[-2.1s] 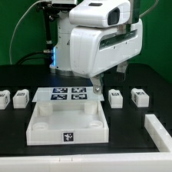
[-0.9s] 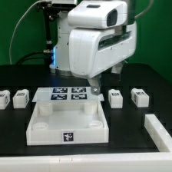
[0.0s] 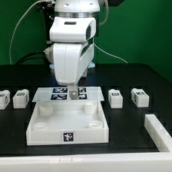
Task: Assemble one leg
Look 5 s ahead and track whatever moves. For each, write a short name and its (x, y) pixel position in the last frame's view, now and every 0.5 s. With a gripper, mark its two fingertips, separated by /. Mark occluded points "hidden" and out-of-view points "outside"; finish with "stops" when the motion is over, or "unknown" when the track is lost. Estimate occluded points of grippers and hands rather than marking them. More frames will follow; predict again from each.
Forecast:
white square tabletop: (68, 122) (68, 122) (68, 122) (68, 122) (74, 122) (87, 125) (104, 130) (113, 134) stops
gripper: (74, 97)/(78, 87) (65, 103)/(62, 94) (64, 113)/(63, 102) (63, 109)/(63, 106) (63, 108)/(63, 107) (79, 110)/(79, 109) (97, 116)/(96, 115) (103, 118)/(103, 117) (103, 121)/(102, 115) (104, 123)/(101, 111) (109, 99)/(109, 90)

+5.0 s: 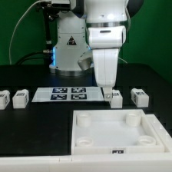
white table leg with markers: (140, 98) (140, 98) (140, 98) (140, 98) (140, 98) (140, 98) (140, 98) (140, 98) (141, 98) (139, 74) (141, 79)
gripper: (109, 99)/(109, 90) (104, 99)/(113, 91) (113, 95)/(136, 90) (130, 92)/(155, 88) (130, 91)/(155, 88) (133, 91)/(156, 89) (131, 97)/(153, 95) (132, 99)/(150, 97) (136, 99)/(146, 98) (134, 75)/(145, 74) (136, 79)/(147, 78)

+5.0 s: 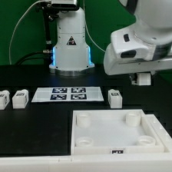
white table leg with markers: (141, 79) (130, 72) (137, 78) (143, 84) (147, 93) (149, 103) (151, 113) (150, 119) (149, 123) (150, 126) (150, 126)
gripper: (136, 79)/(147, 78) (124, 71)/(136, 69) (125, 79)/(137, 75) (137, 85)/(151, 81) (126, 90)/(140, 87) (140, 98)/(156, 94) (144, 110)/(159, 107) (142, 114)/(157, 111) (141, 120)/(155, 117) (138, 123)/(159, 119) (131, 102)/(164, 97)

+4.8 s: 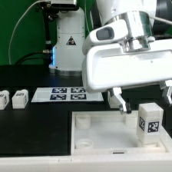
gripper: (131, 113)/(163, 108) (132, 100)/(164, 95) (132, 109)/(164, 100) (136, 112)/(168, 101) (135, 114)/(168, 103) (131, 119)/(165, 111) (136, 119)/(164, 113) (141, 118)/(157, 114) (141, 115)/(158, 118) (144, 115)/(157, 120) (135, 115)/(168, 121)

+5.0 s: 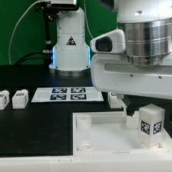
gripper: (135, 115)/(168, 121) (135, 122)/(170, 116) (134, 126)/(167, 117) (143, 124)/(159, 120) (141, 122)/(158, 125) (142, 121)/(154, 127) (138, 119)/(169, 128) (138, 123)/outside (137, 127)/(170, 119) (146, 125)/(161, 122) (143, 122)/(161, 125)

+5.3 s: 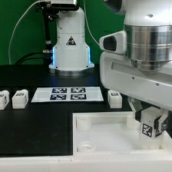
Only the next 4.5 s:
gripper: (143, 121)/(158, 127) (143, 120)/(155, 129) (136, 119)/(170, 130) (138, 124)/outside (135, 127)/(169, 120) (145, 125)/(160, 122) (144, 123)/(162, 125) (145, 122)/(159, 128) (138, 121)/(167, 130) (132, 131)/(170, 128)

